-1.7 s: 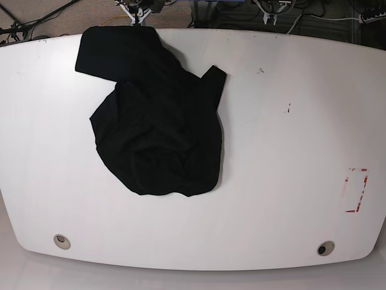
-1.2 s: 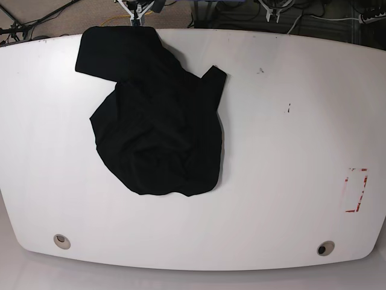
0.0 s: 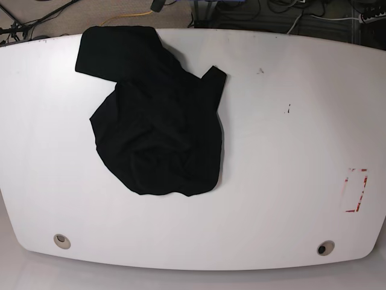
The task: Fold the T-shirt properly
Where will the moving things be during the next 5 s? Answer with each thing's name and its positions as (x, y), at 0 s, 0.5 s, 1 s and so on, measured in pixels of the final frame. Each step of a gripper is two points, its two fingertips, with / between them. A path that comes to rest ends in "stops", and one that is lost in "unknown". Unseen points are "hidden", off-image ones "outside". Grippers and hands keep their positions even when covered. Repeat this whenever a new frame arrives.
robot's left gripper: (296, 1)/outside (311, 13)/(298, 9) (320, 33)/(306, 29) (291, 48)/(274, 43) (267, 60)/(244, 51) (248, 88)/(227, 77) (236, 91)/(217, 80) (226, 93)/(208, 81) (218, 88)/(216, 87) (221, 89)/(220, 88) (228, 93)/(227, 92)
robot's right gripper: outside outside (139, 12)/(130, 12) (131, 65)/(122, 66) (130, 106)/(108, 108) (127, 143)/(102, 145) (126, 162)/(103, 164) (123, 172)/(101, 173) (117, 189)/(97, 187) (132, 174)/(113, 174) (132, 172)/(124, 172)

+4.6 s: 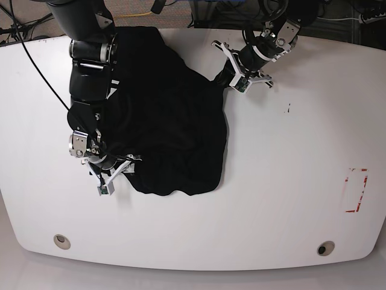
black printed T-shirt: (158, 115) (164, 116) (175, 120) (203, 150) (236, 202) (241, 224) (223, 199) (214, 167) (211, 148) (211, 138) (211, 130)
robot's left gripper: (221, 89)/(220, 88) (235, 96)/(234, 95) (269, 120)/(267, 120) (313, 189)/(311, 189) (368, 259)/(366, 259) outside (335, 201)/(333, 200) (307, 119)/(305, 118) (300, 88)/(299, 87) (295, 79)/(294, 78) (295, 79)/(294, 78)
robot's right gripper: (135, 173)/(116, 173) (128, 171)/(127, 171) (115, 168)/(114, 168) (103, 226)/(102, 227) outside outside (88, 205)/(87, 206) (94, 148)/(92, 148) (100, 112)/(99, 112) (98, 104)/(97, 104) (99, 98)/(98, 99)

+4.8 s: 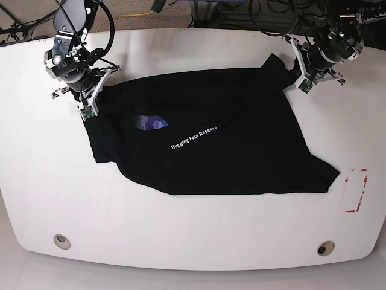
black printed T-shirt: (211, 131) (211, 129) (211, 129) (211, 129) (211, 129) (211, 129) (211, 129) (212, 129) (220, 130) (217, 163) (208, 217)
robot's left gripper: (295, 79)/(294, 78) (308, 88)/(290, 74) (357, 148)/(336, 141) (356, 172)/(339, 173) (349, 170)/(335, 176) (344, 175)/(329, 180) (331, 180)/(316, 185) (324, 181)/(324, 181) (348, 179)/(348, 179) (357, 214)/(356, 213) outside
robot's right gripper: (99, 101)/(98, 101) (100, 95)/(99, 96) (100, 96)/(99, 97) (103, 98)/(102, 98) (103, 101)/(102, 101) (103, 102)/(102, 103) (103, 101)/(102, 101) (104, 101)/(103, 102) (100, 107)/(99, 107) (71, 158)/(70, 158) (25, 235)/(24, 236)

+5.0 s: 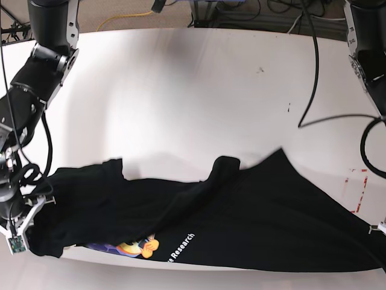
black printed T-shirt: (208, 217) (205, 212) (202, 191) (214, 150) (226, 126) (224, 122) (223, 118) (222, 117) (227, 120) (229, 125) (227, 127)
robot's left gripper: outside outside outside (376, 166)/(375, 166) (370, 124)/(369, 124) (368, 109)/(368, 109) (370, 107)/(360, 103) (373, 122)/(354, 115) (372, 124)/(353, 118) (371, 125)/(352, 118) (369, 127)/(350, 120)
robot's right gripper: (25, 235)/(24, 236) (11, 282)/(10, 282) (36, 210)/(35, 210) (65, 135)/(64, 135) (91, 97)/(90, 97) (96, 81)/(95, 81) (100, 70)/(99, 70) (99, 67)/(98, 67) (115, 86)/(90, 89) (93, 88)/(76, 81) (88, 109)/(76, 101)

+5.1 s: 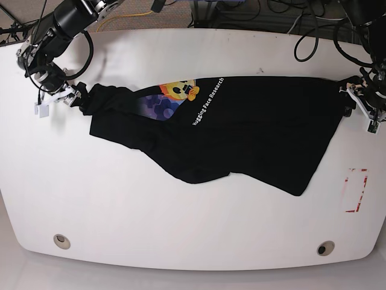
robot's left gripper: (367, 127)/(348, 121) (366, 130)/(347, 123) (365, 130)/(346, 123) (365, 130)/(346, 123) (361, 130)/(342, 123) (361, 131)/(342, 123) (361, 132)/(342, 124) (374, 160)/(353, 160) (346, 173)/(321, 179) (321, 171)/(298, 175) (304, 174)/(286, 174)
robot's right gripper: (88, 113)/(76, 105) (91, 94)/(79, 89) (86, 70)/(72, 69) (72, 99)/(61, 94) (92, 140)/(82, 134) (92, 142)/(81, 137) (99, 142)/(87, 136) (104, 138)/(103, 137) stops

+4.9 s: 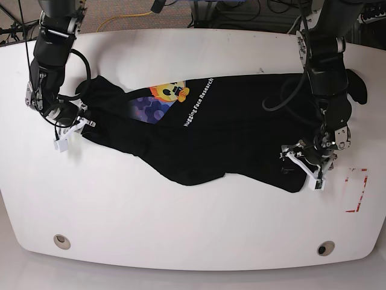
black printed T-shirt: (220, 126) (221, 127) (221, 153) (220, 188) (226, 228) (222, 246) (190, 220) (189, 180) (201, 158) (212, 149) (220, 147)
robot's left gripper: (306, 174)/(283, 174) (297, 174)/(297, 174) (313, 207)/(313, 207) (343, 248)/(342, 247) outside outside (359, 260)/(358, 260) (343, 186)/(342, 185) (342, 130)/(341, 129) (353, 95)/(352, 94) (356, 106)/(356, 105)
robot's right gripper: (101, 138)/(101, 137) (101, 139)/(101, 139) (87, 155)/(86, 155) (63, 199)/(63, 199) (32, 285)/(32, 285) outside (15, 260)/(14, 260) (38, 180)/(37, 180) (60, 124)/(60, 124) (77, 110)/(77, 110) (90, 140)/(89, 140)

